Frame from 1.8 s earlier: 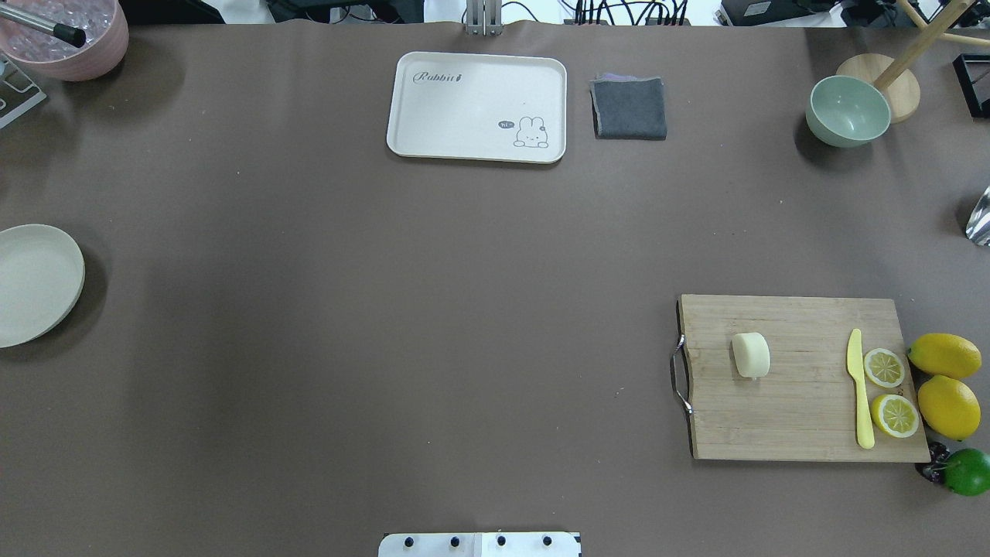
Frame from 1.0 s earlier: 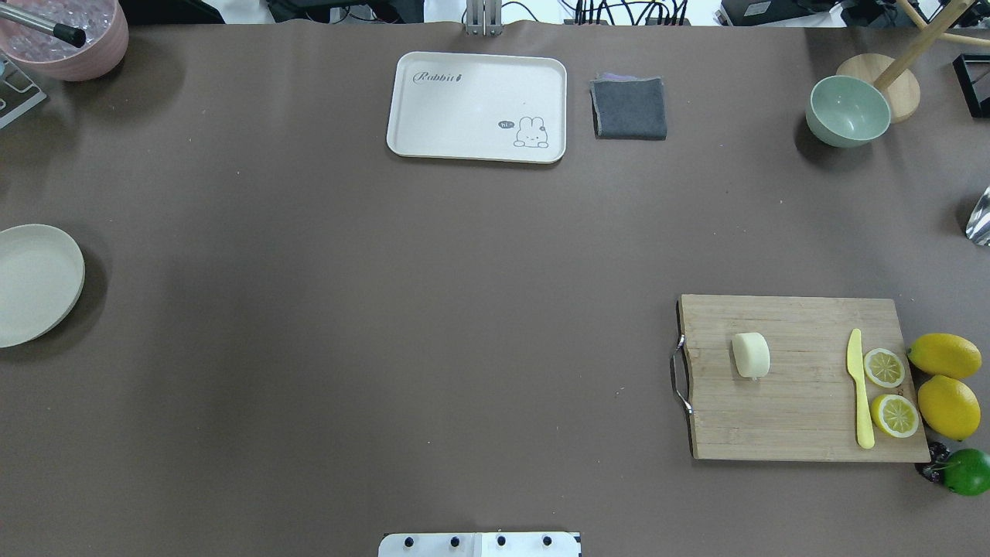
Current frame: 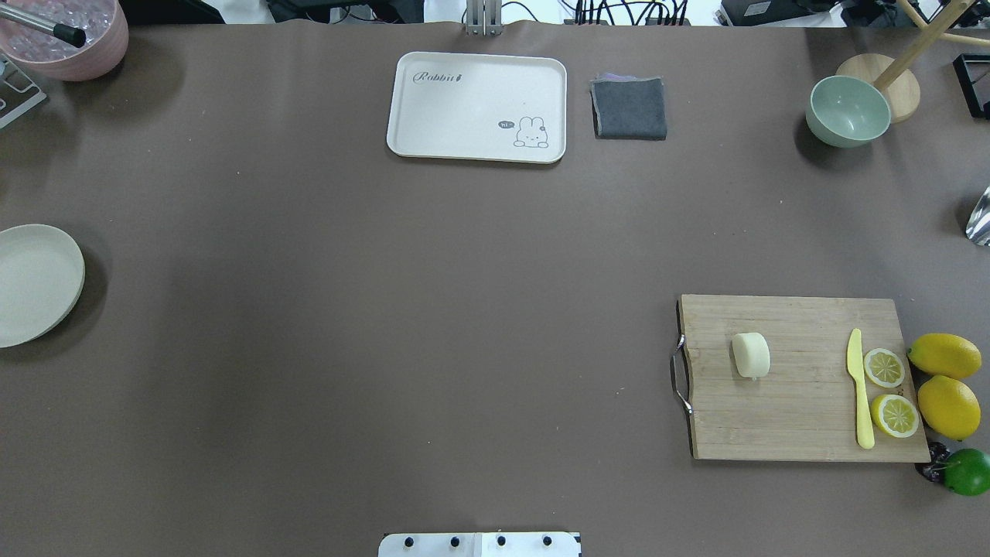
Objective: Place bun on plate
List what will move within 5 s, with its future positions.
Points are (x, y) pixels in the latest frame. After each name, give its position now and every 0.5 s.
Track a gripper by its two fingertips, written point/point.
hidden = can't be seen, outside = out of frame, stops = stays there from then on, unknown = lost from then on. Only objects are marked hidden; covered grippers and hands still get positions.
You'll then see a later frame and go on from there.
robot's left gripper: outside outside outside outside outside outside/(23, 215) outside/(18, 225) outside/(11, 241) outside/(3, 252) outside/(2, 258) outside/(11, 262)
robot's right gripper: (988, 114)/outside outside (988, 114)/outside (988, 112)/outside (988, 106)/outside outside outside outside outside outside outside

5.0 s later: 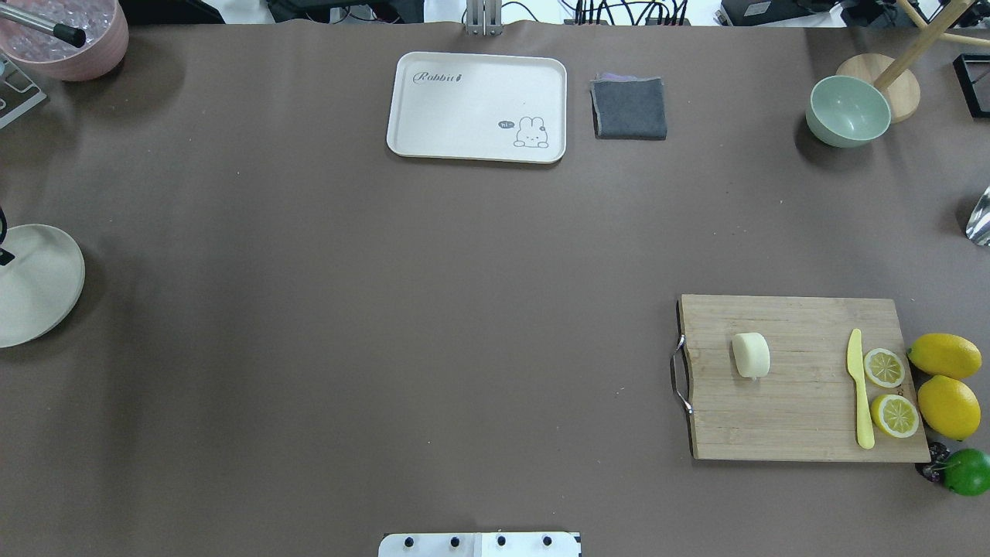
round cream plate: (17, 286) (31, 271) (49, 226) (124, 140) (254, 116) (394, 162) (473, 249) (496, 300) stops
robot's left gripper: outside/(12, 261) (3, 241)/(5, 243) (4, 189)/(6, 190) (64, 117)/(66, 118) (199, 103)/(201, 103) (333, 155)/(336, 155) (414, 243)/(416, 243) (437, 288)/(440, 288) (413, 259)/(453, 268) (313, 161)/(361, 167) (204, 90)/(252, 99)
robot's right gripper: outside outside (985, 80)/outside (958, 96)/outside (949, 101)/outside (947, 100)/outside (945, 94)/outside (937, 83)/outside (935, 88)/outside (880, 111)/(948, 109) (804, 168)/(865, 166)

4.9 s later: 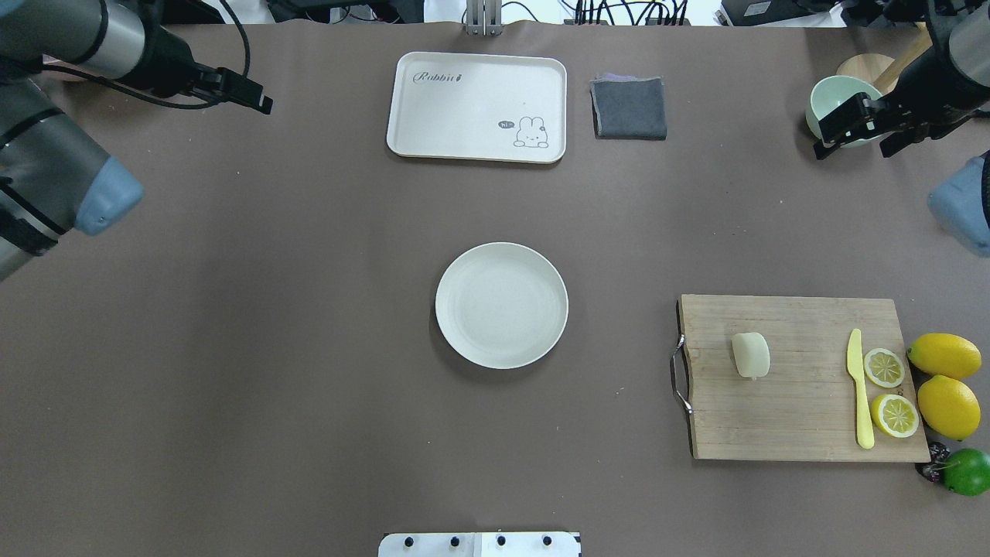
white steamed bun: (750, 354) (750, 354) (750, 354) (750, 354) (750, 354) (750, 354) (750, 354) (738, 313) (675, 253) (599, 235) (543, 250)
robot's left gripper: (222, 99)/(269, 108) (172, 83)/(219, 93) (152, 91)/(200, 101) (147, 97)/(194, 108) (151, 98)/(198, 110) (153, 98)/(200, 110) (151, 101)/(198, 114) (157, 104)/(204, 117) (186, 121)/(230, 134) (197, 118)/(241, 132) (187, 102)/(233, 116)
robot's right gripper: (817, 155)/(879, 152) (749, 245)/(809, 242) (721, 316)/(781, 306) (733, 341)/(792, 329) (737, 354)/(796, 340) (733, 360)/(784, 347) (744, 359)/(762, 354) (737, 329)/(745, 327) (676, 252)/(684, 250) (599, 231)/(605, 230) (535, 253)/(541, 251)

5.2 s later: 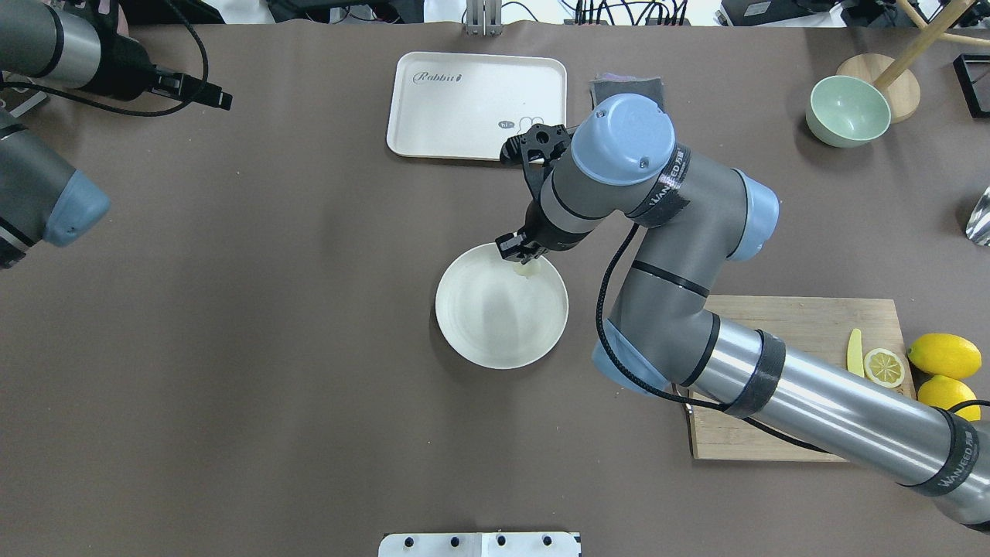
white steamed bun: (524, 255) (496, 278) (467, 302) stops
robot's left gripper: (182, 88)/(229, 102) (175, 75)/(224, 85) (153, 62)/(203, 71) (77, 28)/(129, 31) outside outside outside outside outside outside outside
robot's right gripper: (522, 258)/(528, 256) (493, 278)/(505, 273) (469, 285)/(516, 264) (487, 241)/(541, 219) (584, 134)/(637, 119) (734, 79)/(784, 66) (864, 63)/(920, 54) (965, 79)/outside (979, 79)/outside (979, 76)/outside (987, 71)/outside

